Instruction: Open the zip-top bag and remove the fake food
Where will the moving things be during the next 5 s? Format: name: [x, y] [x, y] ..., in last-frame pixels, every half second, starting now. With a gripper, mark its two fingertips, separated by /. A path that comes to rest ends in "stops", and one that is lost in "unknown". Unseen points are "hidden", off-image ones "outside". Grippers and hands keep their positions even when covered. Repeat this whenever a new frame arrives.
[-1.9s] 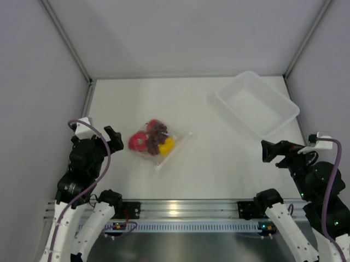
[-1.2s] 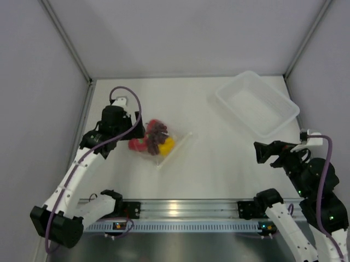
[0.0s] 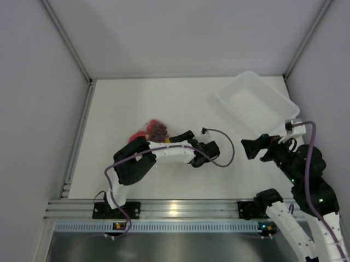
clear zip-top bag: [160, 143] [161, 141] [185, 149] [191, 169] [194, 182] [197, 181] [198, 181] [198, 180] [206, 179] [217, 174] [218, 172]
purple fake grapes: [156, 139] [159, 135] [183, 149] [191, 166] [191, 178] [193, 179] [194, 178] [194, 177] [202, 176] [212, 170] [211, 169]
yellow fake pepper: [166, 146] [168, 141] [192, 142] [196, 174] [197, 188] [199, 187] [200, 187] [201, 186] [205, 187] [211, 181] [211, 179]
red fake tomato with green stem: [139, 141] [143, 141] [184, 164] [212, 172] [218, 190] [220, 189] [221, 188] [223, 186] [229, 188] [237, 178] [236, 172]
red fake fruit: [155, 127] [156, 126] [178, 153] [176, 174] [178, 185] [181, 185] [182, 185] [182, 184] hidden hidden hidden
robot's left gripper: [170, 138]/[175, 144] [176, 136]/[176, 136] [184, 132]/[184, 132] [196, 160]/[196, 160] [199, 171]/[199, 171] [199, 171]/[199, 171] [200, 170]/[200, 170] [201, 169]/[201, 169] [202, 166]/[202, 167] [202, 151]/[203, 166] [203, 147]/[206, 164]
robot's right gripper: [242, 139]/[262, 137] [243, 140]/[262, 138] [235, 148]/[252, 141] [227, 170]/[235, 150] [228, 176]/[231, 157] [225, 171]/[225, 160] [224, 170]/[224, 164] [223, 169]/[223, 165] [224, 165]/[224, 165] [215, 157]/[215, 157] [211, 156]/[211, 155]

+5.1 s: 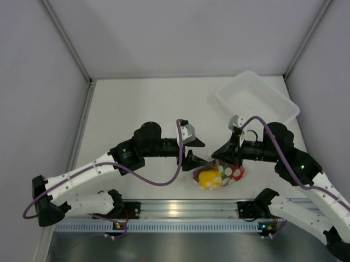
clear zip-top bag: [218, 172] [218, 172] [218, 173] [218, 175] [218, 174] [207, 170] [200, 173] [199, 177] [205, 172] [218, 164] [227, 163]
purple fake grapes: [209, 170] [210, 169] [211, 169] [211, 169] [211, 168] [201, 165] [195, 170] [193, 174] [198, 169] [210, 160] [220, 158]
yellow fake pepper: [210, 179] [209, 178] [208, 178] [208, 178] [208, 177] [204, 177] [201, 179] [197, 184] [203, 179] [213, 170] [223, 169]
red fake tomato with green stem: [235, 172] [235, 177] [234, 181] [234, 182] [234, 182] [226, 171] [221, 171] [218, 182] [225, 174] [237, 171] [247, 173]
robot's left gripper: [205, 146]/[208, 163] [212, 150]/[212, 155] [215, 152]/[215, 158] [216, 155]/[216, 157] [213, 154]/[212, 156] [200, 156]/[200, 157] [200, 161]/[199, 163] [200, 163]/[199, 164] [202, 155]/[201, 157] [199, 150]/[198, 151] [189, 152]/[189, 154]
robot's right gripper: [211, 155]/[211, 155] [214, 156]/[214, 156] [214, 156]/[214, 156] [215, 157]/[215, 157] [217, 154]/[218, 154] [222, 150]/[222, 150] [213, 160]/[216, 148] [205, 166]/[206, 160] [210, 156]/[210, 156] [225, 146]/[225, 146] [237, 145]/[237, 145]

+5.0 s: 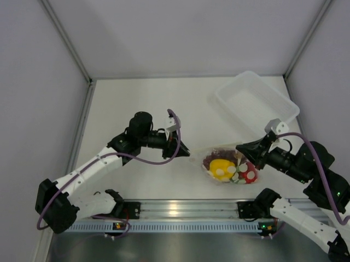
clear zip-top bag: [226, 163] [230, 168] [230, 170] [220, 176] [221, 174] [219, 177] [224, 172] [225, 171] [224, 172] stops
purple fake grapes: [219, 158] [223, 160] [223, 164] [216, 170] [217, 168] [216, 170] [218, 166] stops
yellow fake pepper: [223, 169] [226, 172] [224, 176] [217, 182] [218, 180] [217, 182] [219, 177] stops
red fake tomato with green stem: [247, 172] [251, 178] [251, 181] [243, 185] [244, 181] [244, 184] [245, 179] stops
robot's left gripper: [189, 152]/[189, 153] [187, 153]/[187, 155] [187, 140]/[190, 156] [196, 134]/[197, 149] [202, 147]/[202, 157] [206, 157]/[206, 162] [206, 151]/[207, 162] [205, 151]/[205, 161] [203, 146]/[205, 155] [201, 148]/[202, 158] [201, 149]/[202, 158]
robot's right gripper: [236, 145]/[236, 145] [242, 149]/[242, 148] [232, 154]/[232, 154] [226, 159]/[226, 159] [226, 159]/[226, 159] [226, 158]/[226, 158] stops

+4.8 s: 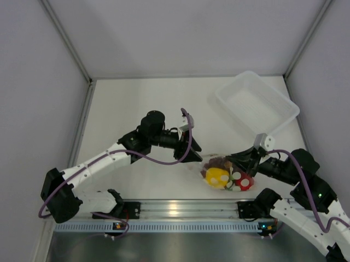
clear zip-top bag: [223, 172] [222, 171] [222, 172] [221, 173] [221, 173] [221, 171] [221, 171] [220, 169] [216, 164] [196, 143] [185, 140]
purple fake grapes: [217, 165] [217, 165] [216, 166] [216, 166] [216, 166] [216, 165] [216, 165] [215, 165] [213, 163] [193, 138] [185, 134]
yellow fake pepper: [217, 177] [218, 177] [216, 178] [216, 179] [216, 179] [216, 177] [216, 177] [217, 176] [220, 174] [204, 143] [194, 143]
red fake tomato with green stem: [243, 181] [243, 180] [242, 181] [242, 181] [242, 181] [241, 180] [241, 180] [241, 177] [240, 170] [195, 157] [171, 152]
red fake fruit: hidden hidden hidden hidden hidden hidden [214, 163] [211, 167] [207, 174] hidden hidden
robot's left gripper: [201, 150]/[202, 159] [198, 144]/[199, 153] [198, 150]/[198, 159] [198, 147]/[200, 155] [200, 148]/[201, 156] [200, 148]/[201, 156] [202, 151]/[204, 159] [205, 158]/[205, 162] [207, 151]/[207, 151] [189, 127]/[189, 127] [180, 125]/[180, 125]
robot's right gripper: [225, 156]/[225, 156] [225, 156]/[225, 156] [225, 156]/[225, 156] [224, 157]/[224, 157] [224, 157]/[224, 157] [223, 154]/[224, 154] [223, 154]/[224, 154] [223, 157]/[223, 157] [224, 150]/[225, 150] [221, 135]/[230, 131] [200, 132]/[210, 131]

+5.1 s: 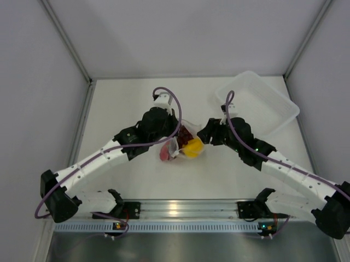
clear zip-top bag: [183, 141] [185, 141] [190, 142] [191, 142] [191, 140] [189, 141] [187, 141] [186, 141] stops
yellow fake pepper: [192, 147] [196, 145] [201, 141] [203, 140] [200, 140] [199, 142] [198, 144] [196, 143] [195, 142] [195, 143] [195, 146]
red fake tomato with green stem: [168, 152] [172, 153] [178, 155] [180, 156] [179, 157] [178, 156] [177, 156] [177, 155] [175, 156] stops
robot's left gripper: [180, 124]/[180, 124] [178, 122]/[178, 122] [176, 127]/[176, 127] [180, 124]/[180, 124] [181, 122]/[181, 122] [184, 123]/[184, 123] [187, 125]/[187, 125] [185, 124]/[185, 124] [184, 127]/[184, 127] [177, 126]/[177, 126] [175, 125]/[175, 125]
robot's right gripper: [198, 133]/[208, 132] [199, 145]/[200, 145] [220, 134]/[220, 134] [220, 134]/[223, 134] [204, 131]/[207, 130] [191, 139]/[196, 139] [185, 142]/[193, 141] [184, 138]/[194, 138] [185, 137]/[187, 137] [187, 137]/[188, 137] [189, 137]/[189, 137]

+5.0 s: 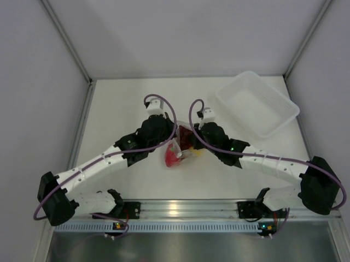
clear zip-top bag: [184, 142] [185, 143] [186, 143] [187, 144] [187, 143] [188, 143] [188, 143] [188, 143] [189, 143] [190, 142] [191, 139]
purple fake grapes: [186, 138] [190, 140] [195, 137] [201, 131] [212, 118] [227, 107] [237, 102] [247, 97] [243, 104] [240, 105] [240, 105]
robot's left gripper: [175, 125]/[175, 125] [176, 124]/[176, 124] [178, 125]/[178, 125] [178, 125]/[178, 125] [179, 125]/[179, 125] [178, 125]/[178, 125] [179, 126]/[179, 126] [181, 127]/[181, 127] [183, 128]/[183, 128] [186, 126]/[186, 126] [188, 122]/[188, 122]
robot's right gripper: [189, 137]/[189, 137] [195, 137]/[195, 137] [199, 133]/[199, 133] [202, 125]/[202, 125] [212, 112]/[212, 112] [240, 97]/[240, 97] [246, 100]/[247, 100] [249, 91]/[250, 91] [243, 90]/[251, 93] [242, 90]/[251, 92] [210, 127]/[217, 127]

